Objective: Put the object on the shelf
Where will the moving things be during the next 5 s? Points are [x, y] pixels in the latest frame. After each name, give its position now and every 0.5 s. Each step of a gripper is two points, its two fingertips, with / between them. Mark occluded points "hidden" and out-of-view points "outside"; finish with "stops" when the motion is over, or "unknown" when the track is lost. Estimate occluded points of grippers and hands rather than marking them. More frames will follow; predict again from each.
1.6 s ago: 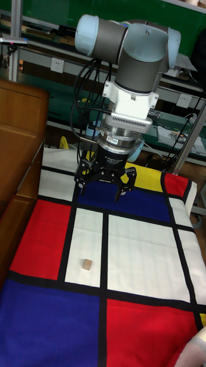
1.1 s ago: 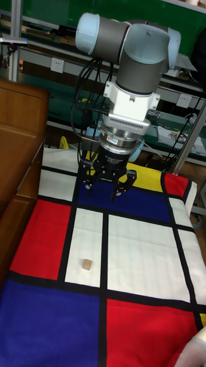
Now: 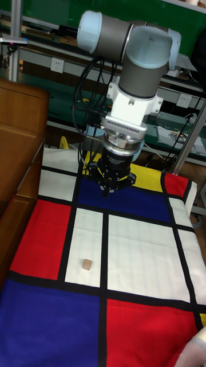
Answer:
black two-finger gripper: [104, 197]/[106, 197] [104, 214]/[109, 215] [103, 232]/[111, 233] [106, 242]/[114, 244] [109, 248]/[117, 250] [113, 254]/[121, 256] [114, 255]/[121, 257] [114, 256]/[120, 258] [117, 256]/[122, 257] [121, 253]/[127, 255] [126, 251]/[131, 252]

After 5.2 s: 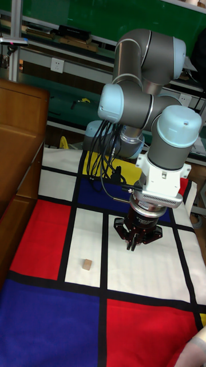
black two-finger gripper: [128, 250]/[133, 251] [127, 249]/[131, 250] [126, 249]/[130, 250] [124, 250]/[129, 251] [120, 253]/[128, 255] [116, 265]/[126, 267] [111, 283]/[123, 284] [105, 275]/[118, 276] [98, 268]/[113, 269] [93, 264]/[108, 265] [87, 261]/[100, 263]

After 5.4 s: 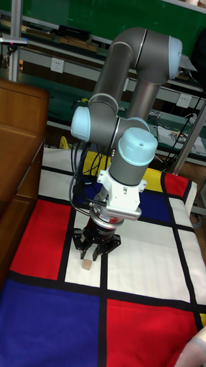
small wooden block: [87, 265] [87, 265] [87, 265] [88, 265] [90, 264] [95, 262] [97, 263] [96, 266] [94, 269] [92, 272] [91, 264]
black two-finger gripper: [82, 259]/[94, 261] [82, 261]/[94, 263] [82, 264]/[93, 265] [83, 265]/[93, 267] [85, 265]/[95, 267] [90, 263]/[100, 264] [92, 264]/[102, 266] [91, 267]/[101, 269] [89, 269]/[99, 272] [87, 272]/[98, 274] [86, 264]/[96, 267]

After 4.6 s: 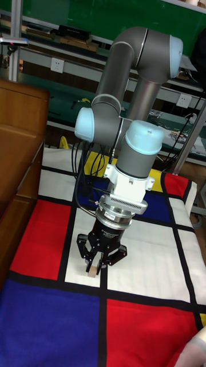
small wooden block: [92, 272] [90, 262] [88, 252] [80, 237] [69, 218] [70, 221] [73, 230] [68, 213] [63, 193] [58, 179] [52, 171]
black two-finger gripper: [87, 272]/[98, 274] [85, 262]/[95, 265] [83, 252]/[93, 255] [75, 237]/[85, 239] [64, 218]/[74, 220] [65, 221]/[75, 224] [68, 231]/[78, 233] [63, 214]/[73, 217] [58, 193]/[68, 196] [52, 180]/[62, 183] [47, 171]/[57, 174]

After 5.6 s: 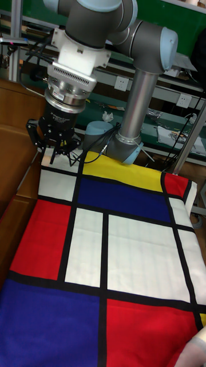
small wooden block: [46, 161] [44, 164] [42, 159] [40, 142] [37, 132] [28, 130] [22, 134] [18, 141] [14, 148] [15, 150] [16, 151]
black two-finger gripper: [41, 161]/[51, 163] [39, 164]/[49, 167] [36, 159]/[47, 162] [34, 142]/[45, 145] [31, 131]/[42, 135] [23, 130]/[34, 134] [16, 134]/[28, 137] [12, 141]/[24, 144] [8, 148]/[20, 151] [9, 150]/[21, 153] [10, 151]/[22, 154]

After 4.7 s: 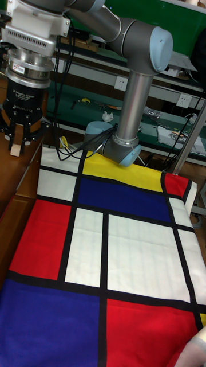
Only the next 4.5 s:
small wooden block: [15, 150] [16, 151] [14, 153] [8, 158] [6, 160] [8, 158] [9, 157] stops
black two-finger gripper: [10, 150]/[22, 154] [10, 151]/[22, 154] [8, 153]/[20, 157] [2, 158]/[14, 162] [0, 160]/[12, 163] [1, 159]/[14, 162] [2, 158]/[16, 161] [3, 157]/[18, 160] [4, 152]/[20, 156] [5, 148]/[23, 151]

